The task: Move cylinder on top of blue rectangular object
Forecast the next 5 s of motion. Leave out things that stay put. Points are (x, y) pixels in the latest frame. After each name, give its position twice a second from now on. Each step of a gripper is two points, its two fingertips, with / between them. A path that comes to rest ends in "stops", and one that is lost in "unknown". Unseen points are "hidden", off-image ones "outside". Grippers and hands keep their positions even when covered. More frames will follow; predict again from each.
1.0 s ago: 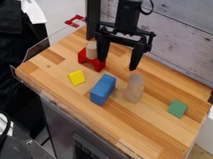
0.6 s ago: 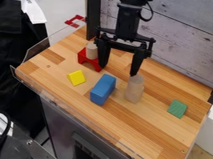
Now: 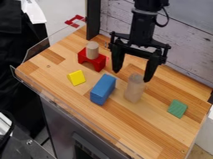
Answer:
wooden cylinder: (135, 83) (135, 83) (135, 83) (135, 83) (134, 82) (121, 80) (106, 83) (102, 85) (101, 84) (102, 84) (103, 81)
black robot gripper: (116, 72)/(146, 82) (115, 77)/(144, 86) (116, 82)/(144, 92) (119, 86)/(144, 95) (123, 87)/(141, 92) (108, 85)/(127, 90) (94, 87)/(112, 92) (90, 89)/(109, 93) (89, 89)/(107, 92) (90, 89)/(108, 92) (91, 86)/(111, 89)

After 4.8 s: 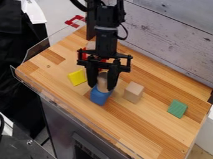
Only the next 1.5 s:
black robot gripper: (92, 87)/(110, 91) (89, 83)/(111, 87) (84, 78)/(111, 84) (89, 64)/(121, 74)

